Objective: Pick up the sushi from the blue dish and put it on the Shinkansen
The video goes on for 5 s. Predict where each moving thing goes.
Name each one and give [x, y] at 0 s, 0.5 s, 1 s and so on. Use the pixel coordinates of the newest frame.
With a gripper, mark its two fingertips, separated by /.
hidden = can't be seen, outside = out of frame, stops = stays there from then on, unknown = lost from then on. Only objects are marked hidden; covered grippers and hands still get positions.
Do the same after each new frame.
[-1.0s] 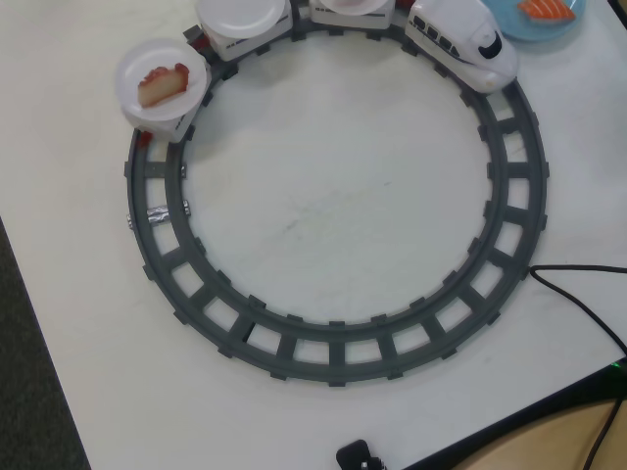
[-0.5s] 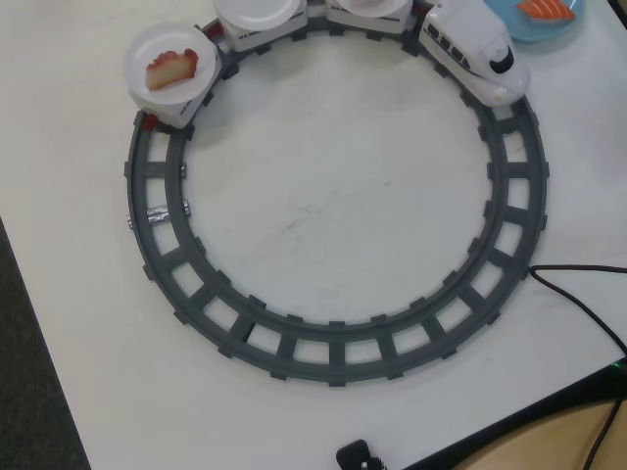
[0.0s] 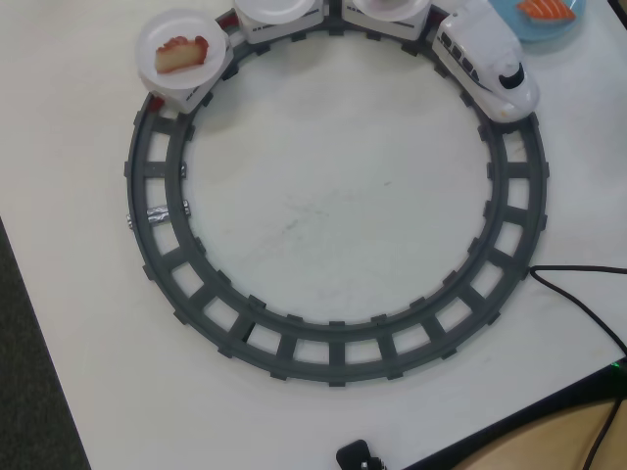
orange salmon sushi: [546, 9] [546, 9] [546, 9] [546, 9] [545, 9] hidden hidden hidden hidden hidden [532, 17]
white toy Shinkansen train: [341, 33] [356, 34] [369, 36] [384, 40] [398, 46] [410, 54] [423, 62] [436, 70] [447, 82] [457, 95] [466, 108]
red tuna sushi: hidden [400, 0] [423, 1] [444, 7] [458, 18] [471, 30] [483, 43] [496, 56] [505, 72] [513, 89] [519, 105]
red and white octopus sushi: [181, 55] [194, 39] [206, 25] [219, 15] [234, 6] [254, 4] [273, 2] [293, 0] hidden hidden hidden
white robot gripper: outside outside outside [558, 18]/[558, 0] [542, 20]/[544, 0] outside outside outside outside outside [535, 27]/[532, 8]

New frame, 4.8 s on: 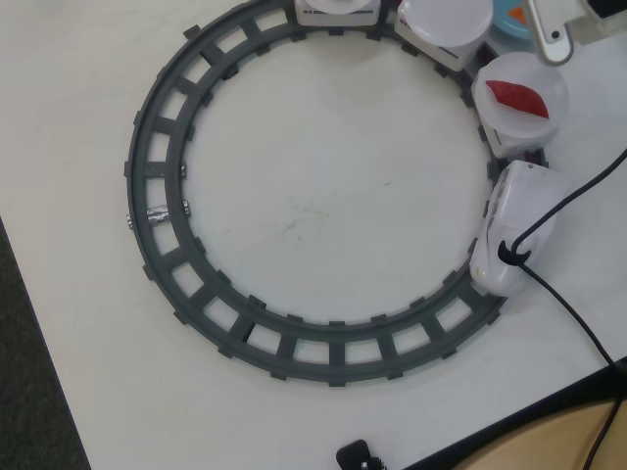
orange salmon sushi: [537, 15] [525, 21] hidden hidden hidden hidden [524, 83] [530, 99] [536, 120] [538, 141] [539, 159]
white toy Shinkansen train: [462, 103] [470, 117] [475, 131] [479, 145] [482, 158] [483, 169] [484, 180] [482, 192] [479, 205] [475, 218] [469, 230]
red tuna sushi: [517, 99] [522, 115] [525, 133] [527, 151] [528, 168] [525, 185] [523, 201] [517, 219] [510, 236] [500, 251] [489, 268]
red and white octopus sushi: hidden hidden hidden hidden [403, 1] [417, 2] [431, 4] [445, 10] [459, 19] [473, 30] [484, 42]
white robot gripper: [539, 24]/[537, 6] [528, 30]/[524, 12] [520, 42]/[514, 22] [511, 54]/[503, 32] [519, 61]/[508, 36] [552, 62]/[536, 31] [584, 63]/[565, 26] [569, 75]/[548, 36] [547, 90]/[526, 51] [549, 113]/[528, 77] [551, 134]/[529, 99]

